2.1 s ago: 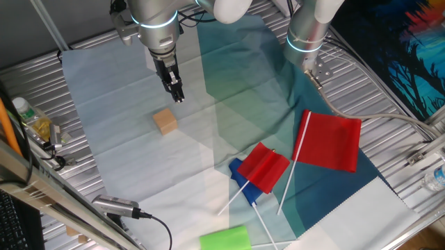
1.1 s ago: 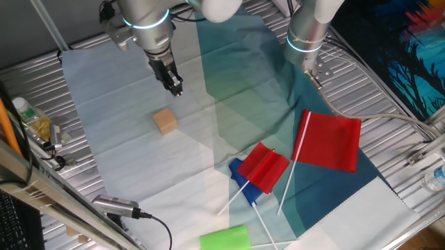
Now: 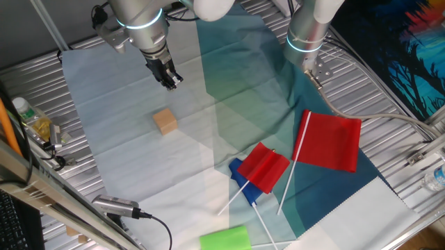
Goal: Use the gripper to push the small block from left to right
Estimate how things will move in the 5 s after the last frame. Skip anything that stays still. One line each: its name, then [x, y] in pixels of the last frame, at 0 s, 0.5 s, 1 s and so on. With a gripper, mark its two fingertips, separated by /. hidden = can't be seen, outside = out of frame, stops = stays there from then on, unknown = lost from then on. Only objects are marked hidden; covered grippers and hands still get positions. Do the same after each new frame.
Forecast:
gripper: [171, 91]/[171, 91] [159, 86]/[159, 86] [157, 91]/[157, 91] [155, 97]/[155, 97] stops

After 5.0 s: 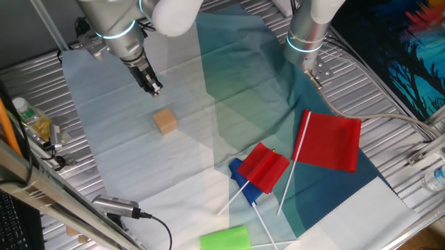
small wooden block: [165, 121] [165, 121] [165, 121] [165, 121] [165, 121] [165, 122] [168, 127] [171, 133] [174, 139] [175, 144] [175, 146]
gripper: [156, 99]/[156, 99] [155, 105]/[155, 105] [161, 107]/[161, 107] [162, 112]/[162, 112] [163, 113]/[163, 113] [164, 115]/[164, 115] [167, 120]/[167, 120] [173, 126]/[173, 126] [178, 133]/[178, 133] [179, 138]/[179, 138] [180, 138]/[180, 138]

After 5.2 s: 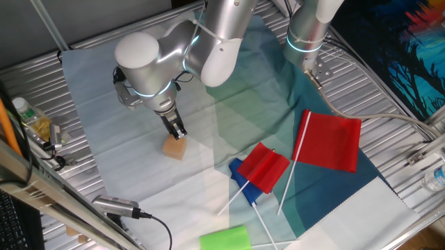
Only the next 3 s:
gripper: [180, 138]/[180, 138] [179, 138]/[179, 138] [179, 138]/[179, 138] [179, 134]/[179, 134] [179, 127]/[179, 127] [180, 124]/[180, 124] [180, 123]/[180, 123]

